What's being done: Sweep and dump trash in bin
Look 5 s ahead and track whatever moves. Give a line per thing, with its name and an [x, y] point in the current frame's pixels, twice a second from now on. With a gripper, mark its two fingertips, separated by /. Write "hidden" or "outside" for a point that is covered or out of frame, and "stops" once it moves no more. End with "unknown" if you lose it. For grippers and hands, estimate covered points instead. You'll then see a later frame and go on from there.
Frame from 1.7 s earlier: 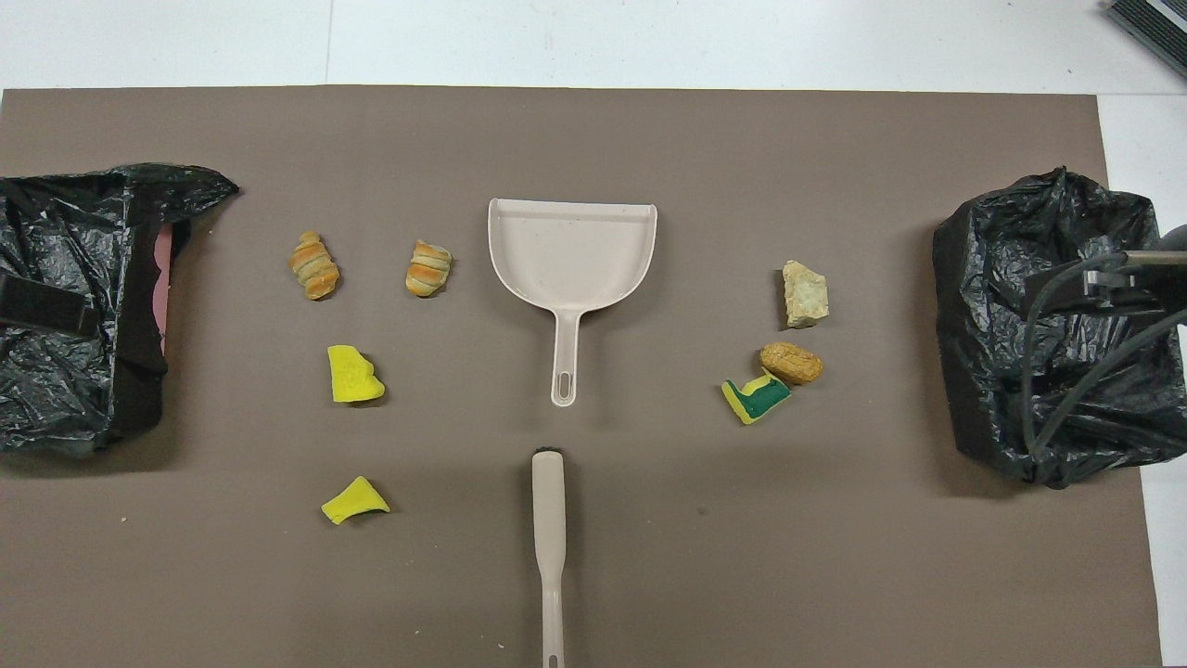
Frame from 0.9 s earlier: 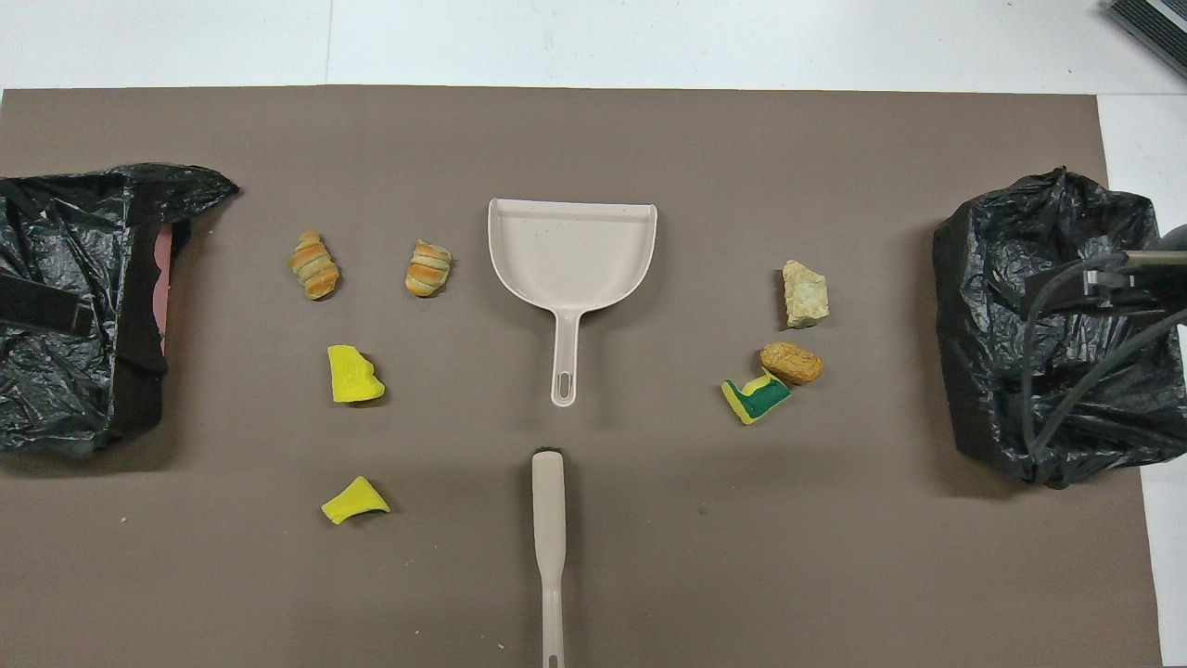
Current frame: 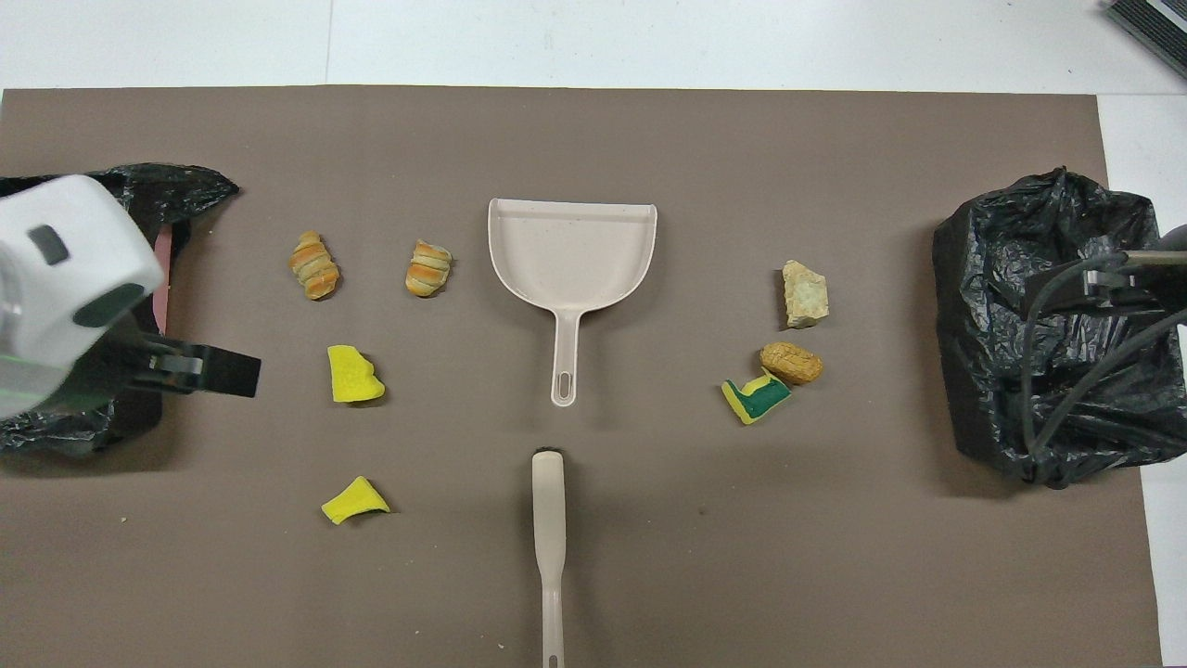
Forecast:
beige hand brush: [549, 557] [549, 557] [549, 557] [549, 557] [549, 557] [521, 528] [468, 474] [334, 387] [229, 302] [229, 285] [227, 285]
robot's left gripper: [244, 379]/[132, 366] [417, 470]/[320, 458] [537, 562]/[457, 547] [585, 635]/[513, 621] [580, 637]/[512, 625] [560, 636]/[539, 632] [474, 548]/[452, 546] [330, 459]/[306, 457] [224, 376]/[201, 373] [227, 347]/[205, 345] [223, 351]/[202, 349]
robot's right gripper: [1132, 315]/[1027, 309] [1132, 315]/[1027, 309] [1161, 329]/[1056, 318] [1046, 335]/[945, 338] [872, 307]/[784, 316] [726, 315]/[647, 313] [643, 331]/[573, 325] [596, 338]/[543, 336] [579, 354]/[545, 354] [580, 350]/[556, 351] [657, 330]/[635, 343]

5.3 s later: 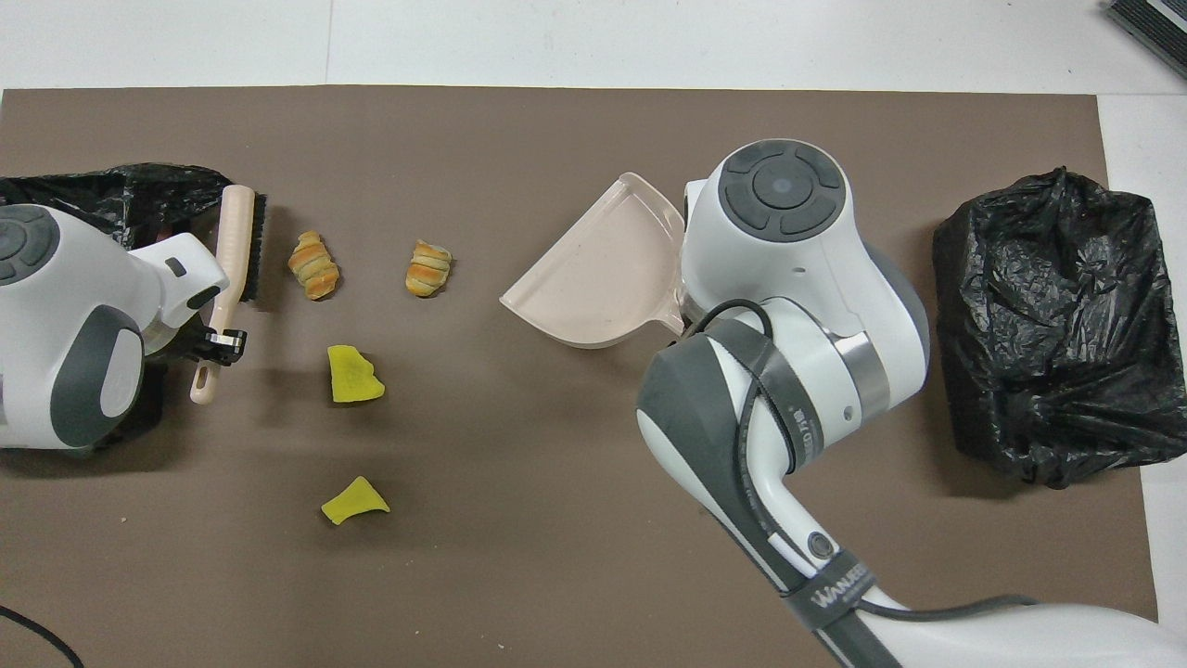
beige dustpan: [614, 276] [643, 332] [663, 378] [660, 398] [650, 396] [647, 391] stops
beige hand brush: [224, 289] [228, 295] [238, 303] [280, 312] [357, 330] [451, 378] [516, 424] [475, 443] [370, 511] [329, 554] [358, 538]
striped mini croissant: [313, 265] [313, 265] [313, 265] [343, 271] [419, 296] [519, 359] [606, 424] [623, 434] stops
striped mini croissant: [428, 269] [428, 269] [428, 269] [428, 269] [459, 284] [569, 341] [667, 396] stops
robot's left gripper: [224, 355]/[202, 353] [226, 363]/[204, 361] [228, 368]/[207, 366] [267, 373]/[246, 369] [337, 389]/[318, 381] [419, 441]/[403, 428] [518, 501]/[501, 489] [482, 513]/[459, 511] [395, 567]/[372, 578] [382, 604]/[365, 622] [430, 558]/[417, 578]
robot's right gripper: [710, 328]/[692, 348] [753, 335]/[748, 360] [773, 348]/[777, 373] [760, 364]/[763, 389] [748, 378]/[748, 403] [746, 370]/[746, 394] stops

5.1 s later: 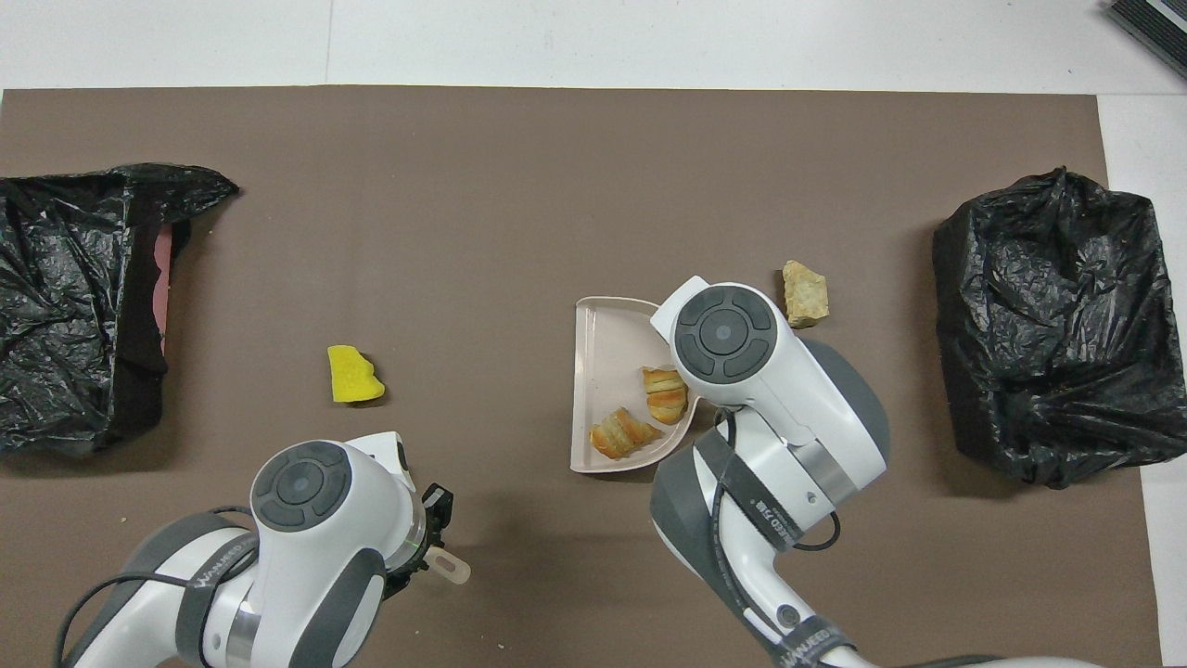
beige hand brush: [365, 527] [378, 439] [450, 432] [539, 429] [583, 399] [509, 344] [454, 302] [416, 322] [447, 355] [529, 410] [503, 410]
striped mini croissant: [623, 434] [623, 434] [623, 434] [630, 424] [643, 408] stops
striped mini croissant: [666, 393] [666, 393] [666, 393] [656, 382] [637, 359] [634, 356] [634, 356] [634, 356] [635, 356] [638, 356] [641, 348]
chunky yellow sponge piece: [352, 375] [371, 349] [479, 314] [508, 308] [508, 308] [508, 308] [508, 308] [508, 308] [515, 312] [593, 357] [583, 346]
tapered yellow sponge piece: hidden [403, 414] [486, 406] [543, 414] hidden [584, 360] [584, 360] [584, 360] [586, 362] [606, 386] [606, 379]
robot's left gripper: [434, 542]/[422, 561] [429, 483]/[412, 495] [463, 494]/[443, 496] [561, 517]/[541, 514] [612, 474]/[591, 473] [530, 408]/[509, 410] [451, 370]/[431, 368] [397, 385]/[379, 378] [423, 416]/[406, 407] [512, 476]/[494, 467] [511, 473]/[490, 473]

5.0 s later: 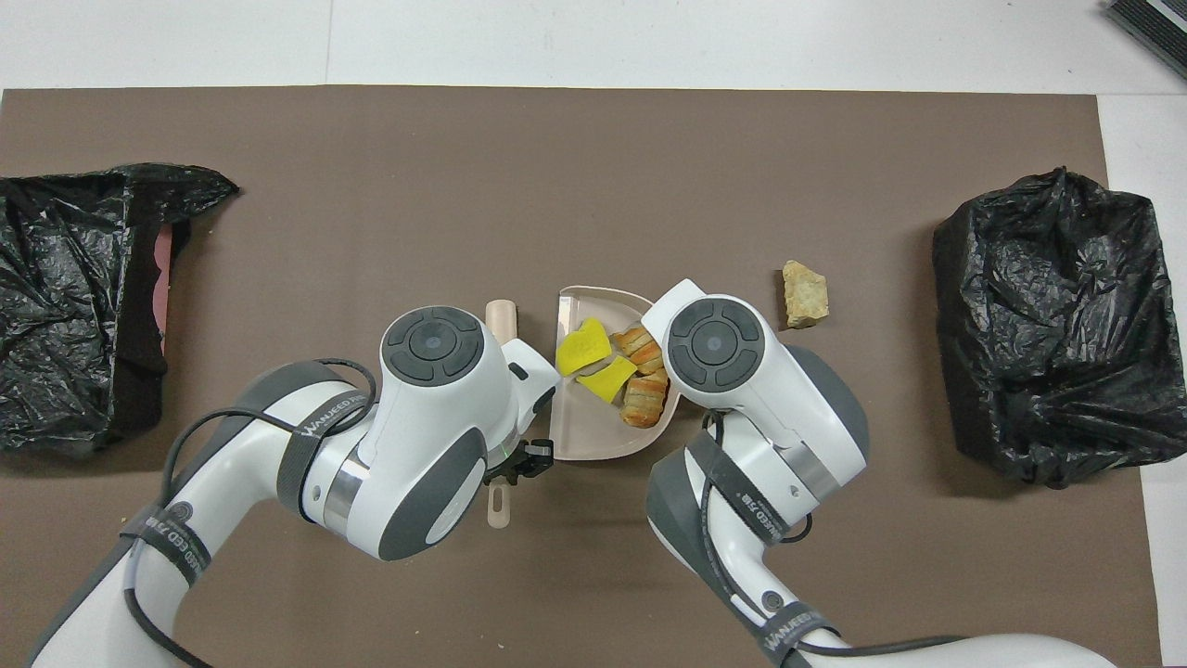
beige dustpan: [625, 375] [653, 351] [770, 312] [880, 297] [1034, 299] [1138, 286] [1162, 295] [1158, 323] [1166, 328] [1126, 322] [1008, 311]
beige hand brush: [501, 410] [484, 432] [519, 496] [559, 564] [558, 582] stops
striped mini croissant: [645, 399] [677, 373] [797, 335] [908, 321] [1054, 330] [1148, 320] [1133, 333] [1069, 378] [1037, 412] stops
striped mini croissant: [642, 347] [669, 321] [783, 281] [891, 262] [1039, 267] [1145, 257] [1134, 269] [1080, 297] [1077, 313] [1094, 328] [1094, 328]
chunky yellow sponge piece: [582, 345] [610, 323] [725, 288] [832, 271] [980, 273] [1082, 262] [1075, 264] [1033, 281] [1043, 283] [1053, 284] [1053, 284]
tapered yellow sponge piece: [606, 379] [634, 355] [751, 320] [860, 305] [1006, 310] [1107, 297] [1090, 309] [1032, 339] [1024, 346] [1027, 351] hidden
robot's left gripper: [511, 473]/[490, 473] [498, 500]/[475, 502] [527, 567]/[505, 568] [571, 642]/[549, 642] [571, 663]/[550, 664] [592, 655]/[528, 655] [553, 504]/[478, 502] [437, 370]/[359, 360] [278, 312]/[182, 294] [211, 304]/[105, 284] [161, 305]/[56, 282]
robot's right gripper: [728, 365]/[727, 389] [763, 334]/[763, 358] [895, 283]/[899, 308] [1013, 265]/[1017, 293] outside outside outside outside outside outside [1171, 316]/[1167, 346]

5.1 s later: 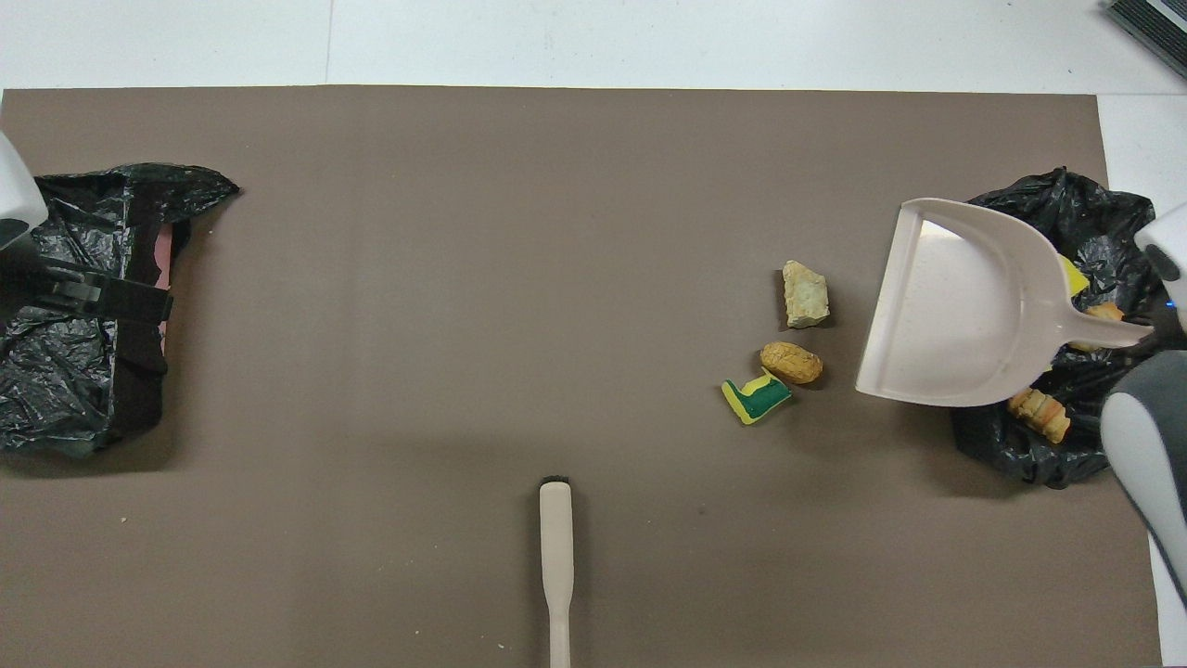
beige dustpan: [981, 308] [834, 286] [716, 275] [629, 285] [578, 284] stops
robot's left gripper: [157, 305]/[52, 283] [154, 304]/[48, 282] [153, 306]/[47, 284] [150, 306]/[44, 284] [150, 305]/[44, 283] [166, 294]/[63, 273] [288, 264]/[193, 244] [472, 276]/[387, 264] [586, 336]/[513, 330] [606, 342]/[536, 336] [607, 350]/[539, 345]
robot's right gripper: [1129, 322]/[1122, 351] [943, 338]/[929, 360] [793, 361]/[771, 373] [656, 393]/[631, 397] [595, 369]/[567, 369] [625, 386]/[552, 389] [620, 476]/[543, 484] [610, 594]/[533, 601] [609, 652]/[535, 658] [591, 639]/[535, 641] [576, 643]/[545, 644]

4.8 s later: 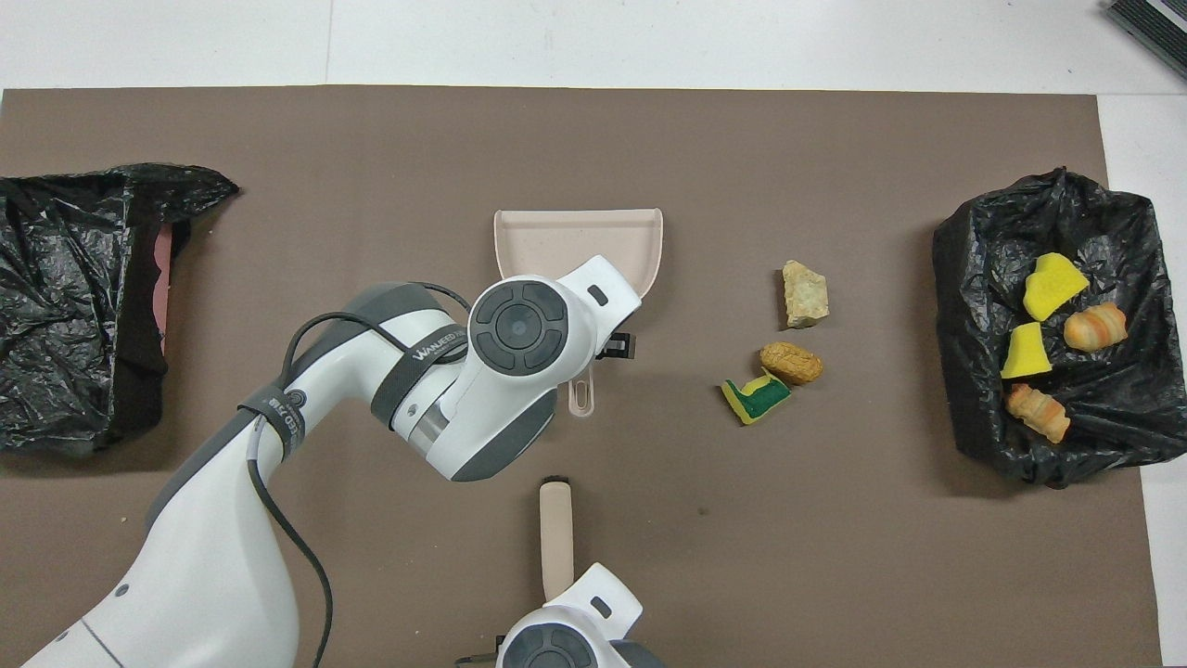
beige dustpan: [579, 284] [584, 283] [574, 274] [540, 275] [531, 310] [519, 353] [517, 356] [511, 358] stops
beige hand brush: [556, 586] [571, 585] [644, 567] [751, 488] [849, 391] [871, 371] [798, 390] [758, 399] [709, 407] [627, 422] [608, 427]
pale bread chunk: [803, 293] [803, 293] [803, 293] [803, 293] [803, 293] [797, 295] [733, 307] [697, 315] [655, 325] [583, 338] [511, 342]
golden brown nugget: [790, 362] [790, 362] [790, 362] [790, 362] [790, 362] [785, 362] [737, 367] [708, 370] [662, 384] [586, 407] [553, 413]
green and yellow sponge piece: [755, 397] [755, 397] [755, 397] [755, 397] [755, 397] [753, 399] [737, 414] [725, 423] hidden hidden hidden
robot's left gripper: [607, 343]/[539, 338] [602, 365]/[557, 361] [579, 346]/[557, 343] [504, 349]/[484, 337] [439, 360]/[428, 340] [413, 388]/[409, 371] [409, 407]/[401, 366] [397, 395]/[392, 373] stops
robot's right gripper: [584, 639]/[543, 641] [571, 643]/[551, 644] [649, 629]/[628, 628] [770, 542]/[748, 543] [873, 436]/[852, 438] [890, 416]/[871, 418] [830, 425]/[811, 429] [770, 440]/[752, 444] [750, 443]/[732, 447] [646, 465]/[628, 470] [588, 478]/[570, 482]

